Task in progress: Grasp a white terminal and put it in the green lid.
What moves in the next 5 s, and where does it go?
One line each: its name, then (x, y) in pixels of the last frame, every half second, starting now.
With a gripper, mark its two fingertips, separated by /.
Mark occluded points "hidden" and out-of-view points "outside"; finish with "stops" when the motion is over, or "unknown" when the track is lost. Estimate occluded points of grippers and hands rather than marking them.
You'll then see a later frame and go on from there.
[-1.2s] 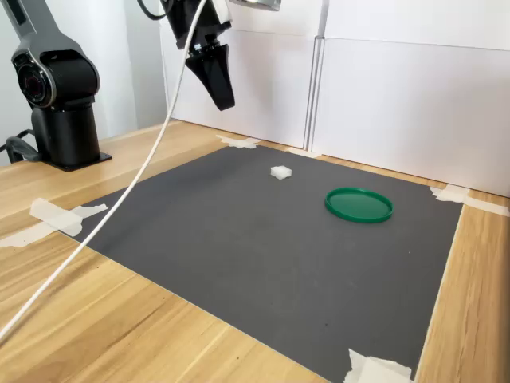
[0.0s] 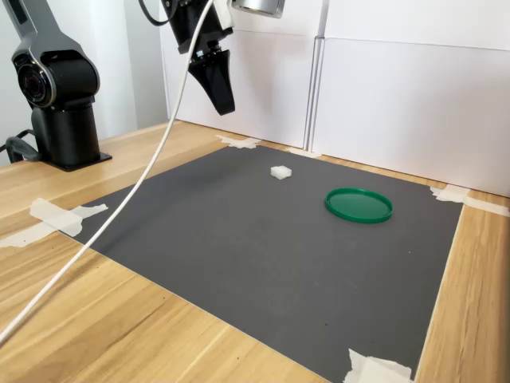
white terminal: (280, 172) (280, 172) (280, 172) (280, 172) (280, 172) (280, 172) (280, 172) (280, 172) (280, 172) (291, 161) (304, 147)
black robot gripper: (228, 111)/(226, 113) (242, 114)/(242, 117) (254, 118)/(257, 120) (263, 120)/(270, 123) (272, 123)/(283, 126) (261, 120)/(287, 129) (261, 130)/(289, 142) (264, 144)/(292, 156) (268, 157)/(294, 170) (280, 152)/(304, 163) (295, 142)/(317, 150)

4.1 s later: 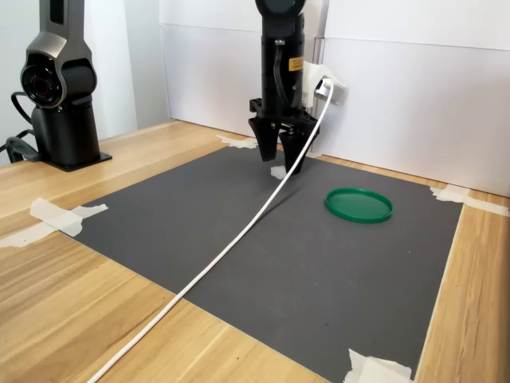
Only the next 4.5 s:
white terminal: (280, 172) (294, 158) (307, 144) (332, 122) (351, 153) (365, 179) (365, 191) (368, 203) stops
black robot gripper: (269, 160)/(294, 173) (283, 150)/(307, 160) (298, 140)/(319, 147) (326, 122)/(345, 125) (344, 153)/(363, 159) (357, 179)/(377, 186) (357, 165)/(379, 173) (362, 140)/(385, 147) outside (158, 56)/(156, 59)

